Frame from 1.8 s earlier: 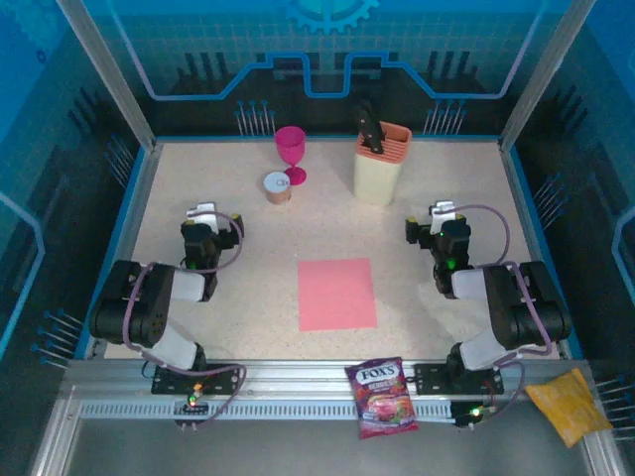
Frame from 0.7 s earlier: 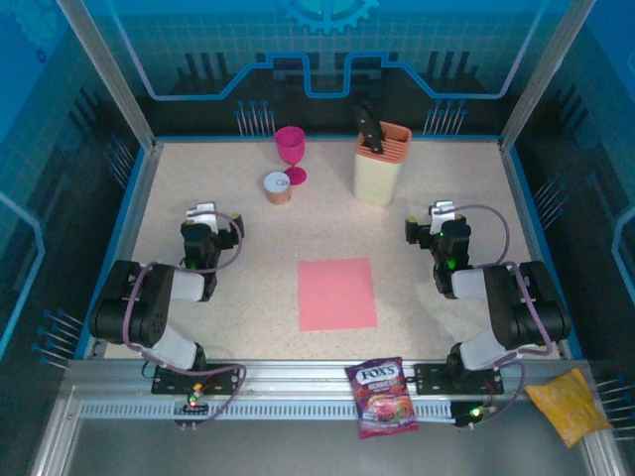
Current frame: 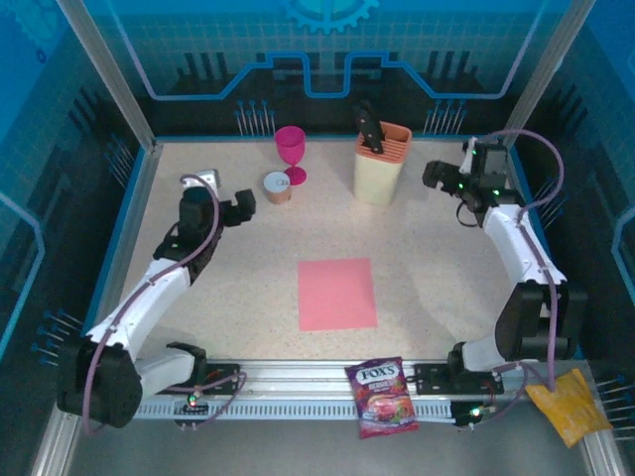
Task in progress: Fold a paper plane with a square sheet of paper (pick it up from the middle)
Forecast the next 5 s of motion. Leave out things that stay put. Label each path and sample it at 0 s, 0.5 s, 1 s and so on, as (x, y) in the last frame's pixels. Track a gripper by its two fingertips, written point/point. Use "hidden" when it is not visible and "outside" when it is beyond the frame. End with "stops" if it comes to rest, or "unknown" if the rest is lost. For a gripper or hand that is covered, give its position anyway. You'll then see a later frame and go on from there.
pink square paper sheet: (336, 294) (336, 294) (336, 294) (336, 294) (336, 294) (336, 294) (336, 293) (342, 284) (357, 268) (346, 276) (338, 277)
robot's left gripper: (210, 201)/(245, 194) (282, 273)/(319, 269) (312, 287)/(350, 283) (316, 293)/(353, 292) (317, 293)/(352, 293) (318, 293)/(352, 293) (323, 293)/(348, 293) (329, 287)/(346, 288) (348, 262)/(362, 262) (333, 276)/(346, 274) (315, 276)/(334, 273)
robot's right gripper: (431, 173)/(463, 183) (417, 233)/(448, 243) (414, 254)/(446, 265) (417, 256)/(449, 267) (414, 261)/(446, 272) (413, 260)/(445, 270) (413, 260)/(444, 270) (413, 260)/(444, 270) (412, 259)/(443, 269) (403, 254)/(433, 264) (383, 269)/(412, 274)

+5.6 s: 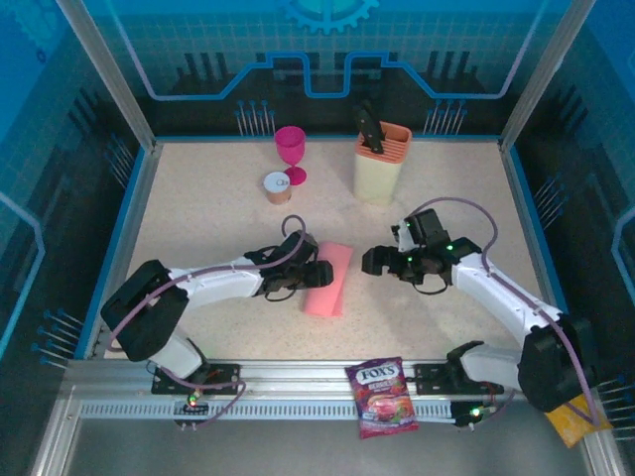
robot's left gripper: (307, 278)/(327, 275) (296, 278)/(318, 276) (299, 277)/(321, 272) (300, 277)/(322, 271) (303, 278)/(324, 272) (304, 277)/(326, 272) (304, 277)/(326, 272) (296, 266)/(321, 260) (296, 271)/(322, 270) stops
robot's right gripper: (365, 268)/(392, 274) (352, 267)/(376, 273) (342, 259)/(358, 265) (339, 258)/(353, 263) (334, 255)/(347, 261) (333, 252)/(343, 258) (339, 255)/(339, 255) (343, 253)/(343, 253) (343, 256)/(343, 256) (343, 257)/(343, 257) (338, 243)/(352, 250)

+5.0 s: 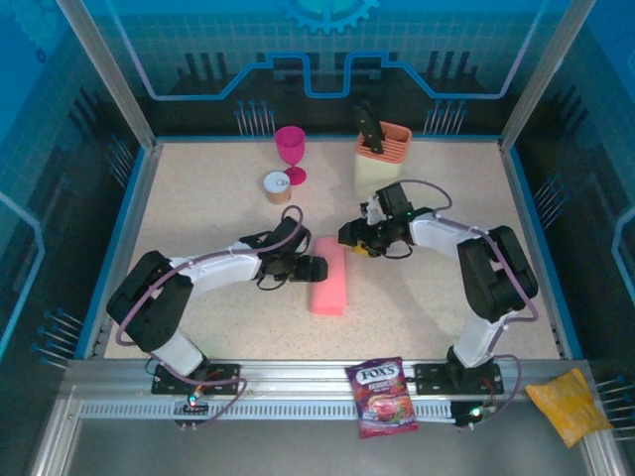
robot's right gripper: (338, 244)/(352, 250) (349, 243)/(365, 247) (355, 262)/(359, 263) (352, 262)/(354, 262) (351, 264)/(353, 264) (351, 264)/(353, 264) (351, 265)/(353, 266) (349, 268)/(351, 269) (345, 269)/(347, 269) (338, 275)/(340, 275) (339, 274)/(340, 274)

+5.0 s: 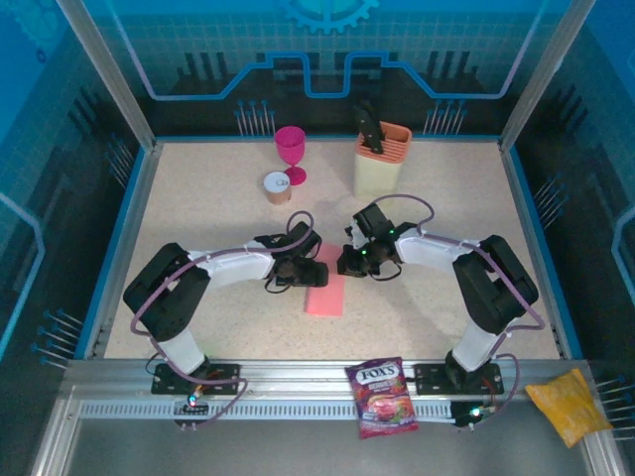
robot's left gripper: (295, 281)/(321, 281) (295, 281)/(321, 281) (295, 281)/(321, 281) (295, 281)/(321, 281) (295, 281)/(321, 281) (299, 267)/(322, 265) (322, 275)/(323, 274) (316, 285)/(316, 285) (312, 289)/(313, 289) (316, 273)/(316, 272) (312, 279)/(313, 279)
robot's right gripper: (339, 274)/(340, 274) (339, 273)/(340, 274) (338, 278)/(339, 279) (332, 280)/(333, 281) stops

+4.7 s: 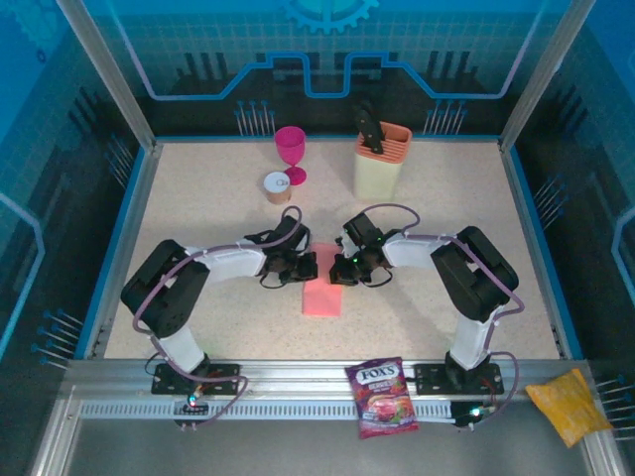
robot's left gripper: (314, 276)/(314, 276) (312, 277)/(313, 277) (315, 262)/(316, 262) (312, 260)/(313, 260) (311, 253)/(312, 253) (311, 253)/(311, 253) (313, 282)/(314, 282) (307, 302)/(308, 302) (310, 299)/(311, 299) (306, 315)/(307, 315) (312, 264)/(312, 263)

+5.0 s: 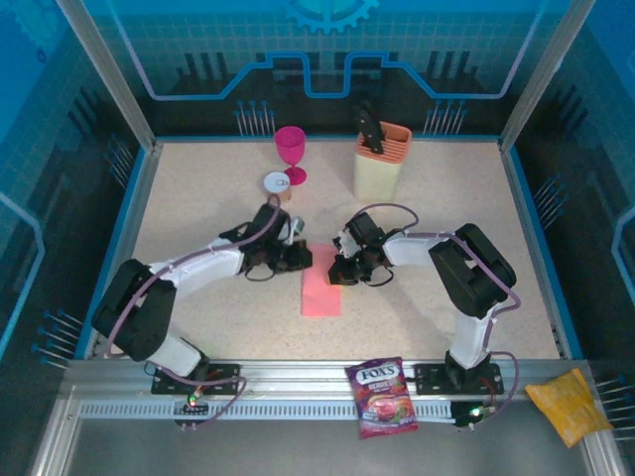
robot's left gripper: (312, 265)/(312, 265) (315, 252)/(316, 252) (313, 256)/(313, 256) (309, 265)/(310, 265) (309, 265)/(309, 265) (313, 253)/(313, 253) (315, 253)/(316, 253) (314, 259)/(315, 258) stops
robot's right gripper: (332, 285)/(332, 285) (332, 285)/(332, 285) (333, 285)/(333, 285) (337, 283)/(337, 283) (343, 279)/(343, 279) (343, 280)/(343, 280) (341, 283)/(341, 283) (342, 285)/(342, 285) (337, 249)/(337, 249) (315, 277)/(315, 277) (311, 282)/(311, 282)

